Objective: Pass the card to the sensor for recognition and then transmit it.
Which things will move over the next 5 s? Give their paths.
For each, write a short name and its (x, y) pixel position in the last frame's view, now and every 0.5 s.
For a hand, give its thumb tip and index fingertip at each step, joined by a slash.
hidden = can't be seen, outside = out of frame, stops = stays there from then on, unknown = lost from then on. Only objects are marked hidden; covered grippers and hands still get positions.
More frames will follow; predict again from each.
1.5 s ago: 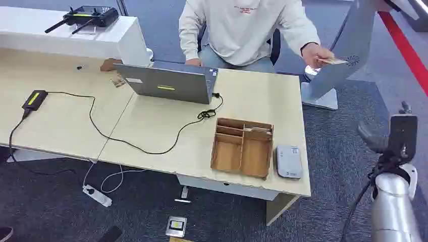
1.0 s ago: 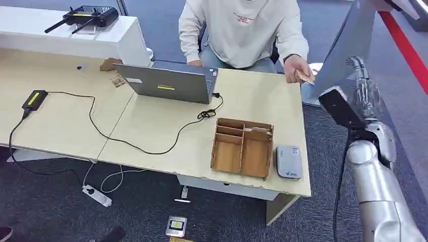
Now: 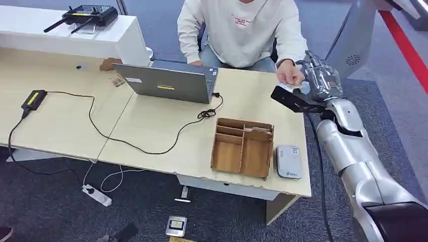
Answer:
printed ID card: (294, 88) (300, 93) (305, 98) (311, 104) (299, 131) (298, 138) (300, 150) (300, 153) (309, 142) (338, 101) (308, 81)
right robot hand: (296, 92)/(297, 64) (301, 97)/(302, 75) (306, 102)/(306, 86) (310, 107)/(311, 97) (300, 134)/(300, 125) (299, 141)/(298, 133) (302, 152)/(302, 145) (302, 156)/(301, 149) (311, 145)/(309, 137) (348, 110)/(343, 97) (316, 86)/(314, 72)
left robot hand: outside outside outside outside outside outside (114, 239)/(104, 233) (118, 237)/(108, 231) (121, 236)/(112, 229) (124, 235)/(115, 228) (134, 216)/(126, 206)
human hand on the right: (291, 82)/(285, 84) (272, 71)/(268, 75) (253, 60)/(251, 67) (235, 49)/(235, 58) (237, 49)/(237, 60) (237, 50)/(237, 61) (237, 50)/(237, 61) (237, 50)/(237, 61) (237, 47)/(235, 57) (279, 38)/(280, 49) (304, 57)/(296, 65)

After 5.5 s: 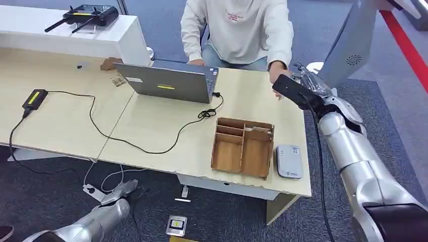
printed ID card: (283, 92) (281, 94) (281, 90) (282, 85) stops
right robot hand: (290, 92)/(290, 80) (288, 95)/(287, 82) (287, 100)/(289, 79) (286, 107)/(292, 74) (288, 112)/(296, 73) (292, 117)/(302, 74) (296, 123)/(308, 75) (320, 117)/(346, 76) (364, 125)/(401, 92) (373, 137)/(408, 105) (373, 142)/(405, 110)
left robot hand: (142, 191)/(136, 181) (149, 182)/(142, 173) (151, 179)/(144, 170) (152, 178)/(144, 169) (150, 175)/(142, 166) (147, 171)/(137, 161) (144, 168)/(133, 157) (140, 165)/(127, 154) (134, 164)/(121, 154) (131, 161)/(118, 151) (127, 157)/(112, 145)
human hand on the right: (286, 81)/(278, 89) (282, 83)/(275, 92) (281, 82)/(279, 90) (280, 81)/(283, 86) stops

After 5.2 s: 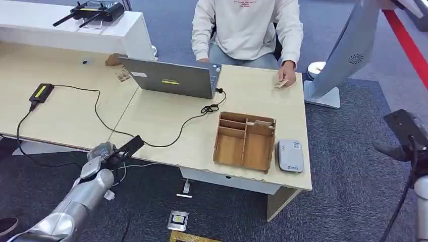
right robot hand: (373, 144)/(403, 112) (393, 147)/(425, 119) outside outside outside (405, 232)/(427, 221) (366, 183)/(382, 154) (327, 134)/(337, 88) (293, 122)/(301, 77) (277, 128)/(283, 89) (271, 134)/(275, 97)
left robot hand: (125, 156)/(110, 143) (110, 168)/(94, 152) (79, 225)/(63, 219) outside outside outside outside outside outside outside outside
human hand on the left: (210, 64)/(205, 68) (208, 64)/(203, 68) (201, 66)/(196, 70) (203, 66)/(198, 70) stops

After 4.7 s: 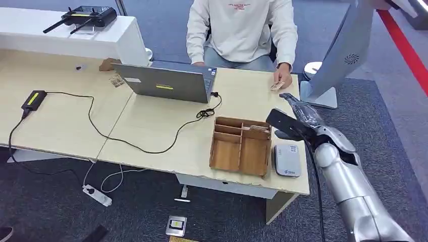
right robot hand: (276, 132)/(280, 96) (268, 135)/(271, 98) (260, 137)/(261, 100) (252, 140)/(252, 102) (246, 140)/(246, 102) (244, 142)/(243, 104) (251, 144)/(252, 108) (259, 146)/(259, 110) (256, 140)/(255, 103) (254, 138)/(253, 105) (254, 136)/(254, 117)

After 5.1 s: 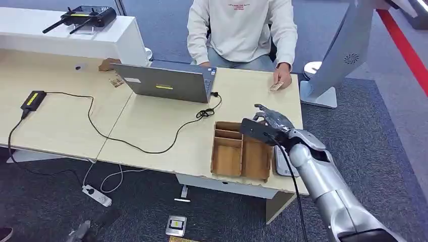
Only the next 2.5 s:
printed ID card: (278, 86) (273, 87) (266, 91) stops
white card: hidden hidden (308, 68) (297, 80) (287, 92) (290, 87)
right robot hand: (254, 135)/(254, 120) (261, 128)/(260, 114) (307, 74)/(302, 58) (299, 84)/(297, 69) (291, 94)/(292, 79) (293, 97)/(290, 76)
left robot hand: (103, 227)/(89, 221) (104, 226)/(90, 220) (107, 222)/(94, 215) (108, 221)/(95, 213) (108, 221)/(97, 211) (109, 220)/(98, 211)
human hand on the right: (276, 83)/(281, 88) (273, 82)/(279, 87) (276, 75)/(281, 83) (282, 78)/(280, 86) (288, 82)/(280, 90) (289, 80)/(282, 86)

